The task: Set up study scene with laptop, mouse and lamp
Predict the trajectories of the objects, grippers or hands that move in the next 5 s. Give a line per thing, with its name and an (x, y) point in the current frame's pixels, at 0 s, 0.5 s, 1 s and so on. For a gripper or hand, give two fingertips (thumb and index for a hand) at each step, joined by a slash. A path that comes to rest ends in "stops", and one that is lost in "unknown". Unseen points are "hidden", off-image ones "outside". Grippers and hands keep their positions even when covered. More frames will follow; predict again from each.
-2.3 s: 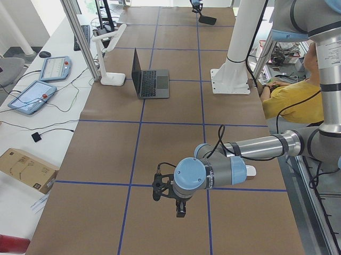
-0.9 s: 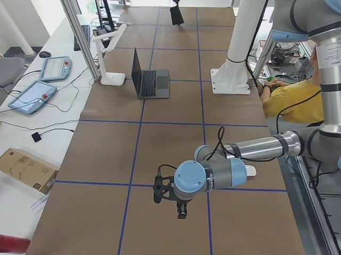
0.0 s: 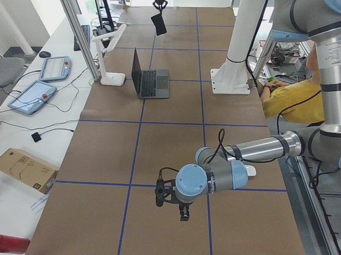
black mouse pad: (159, 24) (161, 33) (163, 41) (163, 48) (161, 52) (159, 56) (159, 58) stops
robot's right gripper: (161, 17)/(161, 17) (158, 29)/(158, 29) (162, 36)/(162, 36) (165, 42)/(165, 42) (161, 46)/(161, 46) (153, 50)/(153, 50) (151, 54)/(151, 54) (151, 57)/(151, 57) (151, 56)/(153, 56) (148, 56)/(157, 56) (147, 56)/(157, 55)

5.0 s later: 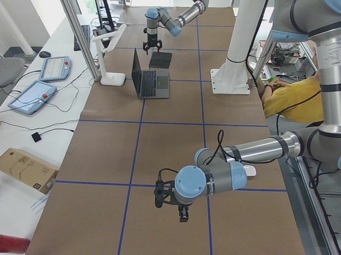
hand on the right: (277, 80)/(272, 82) (289, 61)/(284, 64) (299, 54)/(297, 54) (295, 56)/(294, 55) (282, 64)/(279, 65) (278, 71)/(274, 73) (279, 78)/(274, 79) stops
robot's left gripper: (182, 214)/(181, 191) (180, 214)/(180, 191) (180, 214)/(179, 191) (171, 203)/(173, 180) (166, 195)/(170, 173) (172, 181)/(176, 159) (174, 177)/(178, 156) (180, 188)/(183, 167) (202, 204)/(202, 183) (233, 213)/(229, 192) (244, 209)/(241, 188)
robot's right gripper: (147, 56)/(157, 55) (144, 52)/(150, 49) (144, 40)/(145, 35) (147, 25)/(147, 20) (148, 20)/(149, 14) (147, 19)/(149, 14) (144, 20)/(146, 15) (146, 23)/(146, 18) (150, 23)/(149, 19) stops

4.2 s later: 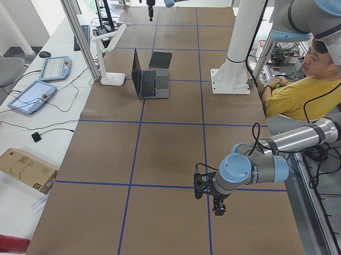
hand on the left: (275, 80)/(281, 79) (276, 81)/(281, 80) (276, 81)/(282, 81) (276, 82)/(282, 81) (276, 82)/(282, 81) (276, 82)/(282, 81) (276, 82)/(281, 81) (271, 86)/(275, 85) outside outside outside
robot's left gripper: (213, 209)/(211, 187) (242, 214)/(238, 192) (242, 204)/(239, 183) (221, 191)/(219, 172) (218, 184)/(216, 167) (224, 176)/(221, 160) (231, 175)/(230, 159) (239, 170)/(238, 155) (244, 174)/(243, 160) (245, 181)/(244, 166) (245, 182)/(245, 168)

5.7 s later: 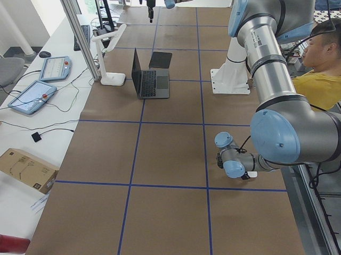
robot's left gripper: (248, 178)/(247, 164) (250, 178)/(249, 165) (251, 178)/(250, 167) (252, 177)/(251, 168) (253, 172)/(252, 162) (246, 165)/(244, 156) (236, 158)/(234, 148) (229, 150)/(228, 140) (219, 136)/(218, 127) (207, 122)/(206, 113) (193, 107)/(192, 98)

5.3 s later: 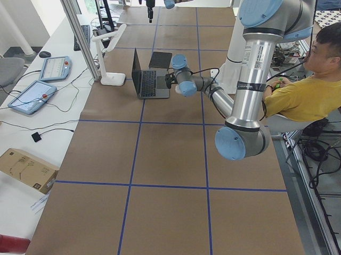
white computer mouse: (184, 89) (179, 74) (174, 60) (170, 55) (166, 52) (164, 51) (164, 53) (164, 55) (163, 56) stops
robot's left gripper: (188, 96)/(187, 88) (183, 77)/(182, 69) (177, 64)/(176, 58) (173, 58)/(172, 53) (170, 56)/(169, 51) (166, 56)/(166, 51) (165, 60)/(165, 55) stops

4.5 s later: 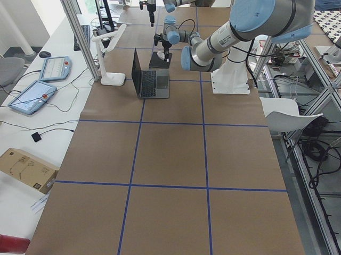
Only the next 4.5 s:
robot's left gripper: (166, 61)/(165, 57) (165, 62)/(165, 56) (165, 61)/(165, 56) (165, 60)/(165, 55) (166, 55)/(166, 48) (172, 54)/(172, 46) (168, 72)/(171, 63) (148, 106)/(156, 96) (134, 151)/(144, 136) (144, 201)/(154, 181)
robot's right gripper: (152, 29)/(151, 24) (152, 29)/(151, 24) (152, 29)/(151, 24) (152, 29)/(151, 24) (152, 29)/(151, 24) (152, 29)/(151, 24) (152, 28)/(151, 24) (155, 21)/(153, 17) (158, 11)/(156, 6) (162, 6)/(161, 1)

